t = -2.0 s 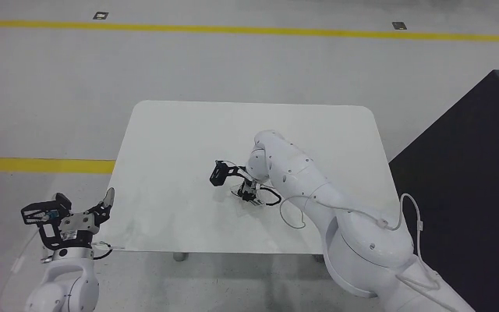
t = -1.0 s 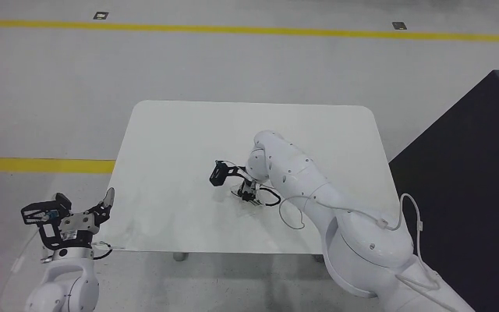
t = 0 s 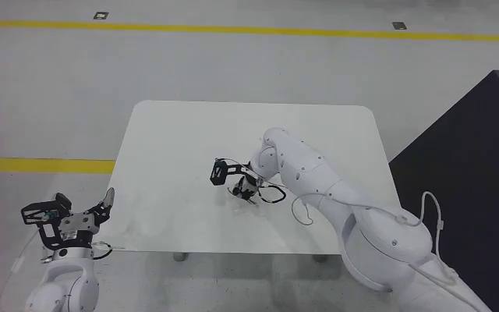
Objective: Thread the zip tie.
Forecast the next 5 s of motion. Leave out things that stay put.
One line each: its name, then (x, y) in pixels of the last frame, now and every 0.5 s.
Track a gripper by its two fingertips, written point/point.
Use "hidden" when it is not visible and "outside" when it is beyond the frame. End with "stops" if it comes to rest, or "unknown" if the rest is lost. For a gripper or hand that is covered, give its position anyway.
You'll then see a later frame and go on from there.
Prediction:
black zip tie: (241, 197) (234, 195) (237, 199) (224, 220) (228, 217) (237, 208) (244, 202) (218, 219) (221, 219) (212, 214) (201, 218)
robot's right gripper: (238, 199)/(238, 199) (235, 196)/(235, 196) (239, 204)/(239, 204) (219, 226)/(219, 225) (222, 230)/(222, 229) (224, 226)/(223, 226) (245, 208)/(245, 207) (216, 228)/(216, 227) (219, 220)/(219, 219) (215, 214)/(215, 213) (200, 223)/(200, 222)

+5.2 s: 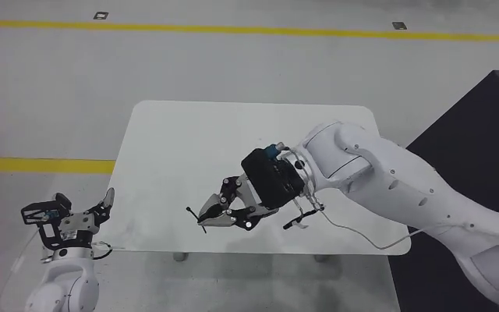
black zip tie: (197, 220) (196, 226) (207, 206) (197, 229) (186, 251) (196, 261) (239, 235) (280, 196) (306, 173) (320, 163) (322, 163)
robot's left gripper: (57, 197)/(115, 189) (57, 197)/(115, 189) (57, 197)/(115, 189) (57, 197)/(115, 189) (57, 197)/(115, 189) (57, 197)/(115, 189) (57, 197)/(115, 189) (57, 197)/(115, 189) (57, 197)/(115, 189) (60, 196)/(117, 189) (159, 158)/(214, 181)
robot's right gripper: (199, 227)/(198, 226) (198, 229)/(198, 228) (206, 214)/(205, 213) (205, 230)/(205, 230) (192, 252)/(192, 251) (200, 274)/(200, 272) (222, 236)/(221, 235) (282, 203)/(282, 202) (289, 184)/(289, 184) (319, 168)/(319, 168) (319, 168)/(319, 168)

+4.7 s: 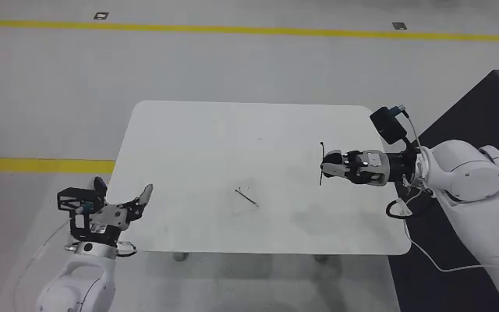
robot's left gripper: (96, 180)/(154, 186) (164, 153)/(218, 175) (177, 154)/(233, 176) (236, 175)/(278, 174) (254, 199)/(294, 184) (269, 200)/(308, 179) (250, 193)/(284, 167) (250, 194)/(282, 166) (245, 192)/(271, 171) (237, 195)/(259, 176) (242, 196)/(260, 180)

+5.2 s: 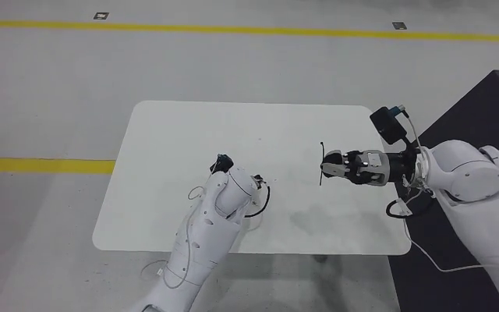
robot's left gripper: (245, 194)/(261, 179) (254, 183)/(255, 183) (253, 181)/(253, 181) (250, 176)/(251, 175) (253, 172)/(254, 172) (242, 173)/(242, 173) (250, 178)/(250, 178) (248, 181)/(248, 180) (251, 181)/(251, 181) (223, 163)/(224, 163) (194, 148)/(194, 148)

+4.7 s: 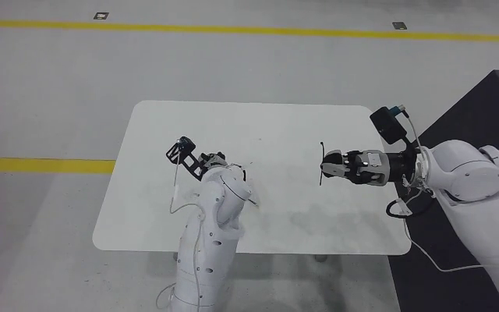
robot's left gripper: (209, 157)/(209, 156) (190, 144)/(190, 144) (193, 146)/(193, 145) (209, 173)/(210, 173) (232, 183)/(232, 183) (249, 192)/(250, 192) (247, 190)/(248, 190) (250, 193)/(250, 193) (245, 194)/(246, 194) (238, 199)/(250, 194) (241, 196)/(247, 194)

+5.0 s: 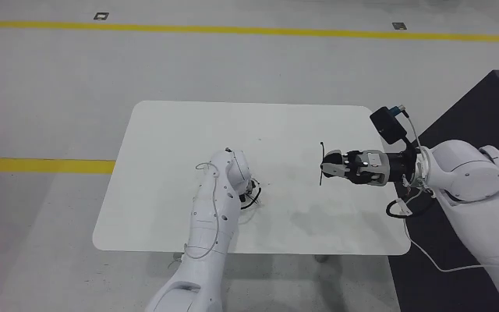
pair of black zip ties: (246, 197) (241, 193) hidden (235, 197) (242, 192) stops
robot's left gripper: (241, 196)/(247, 194) (243, 189)/(244, 189) (234, 189)/(235, 189) (236, 189)/(236, 189) (227, 189)/(239, 183) (238, 190)/(252, 185) (239, 190)/(260, 181) (250, 183)/(250, 183) (250, 181)/(250, 181) (243, 184)/(243, 184) (245, 184)/(245, 184)

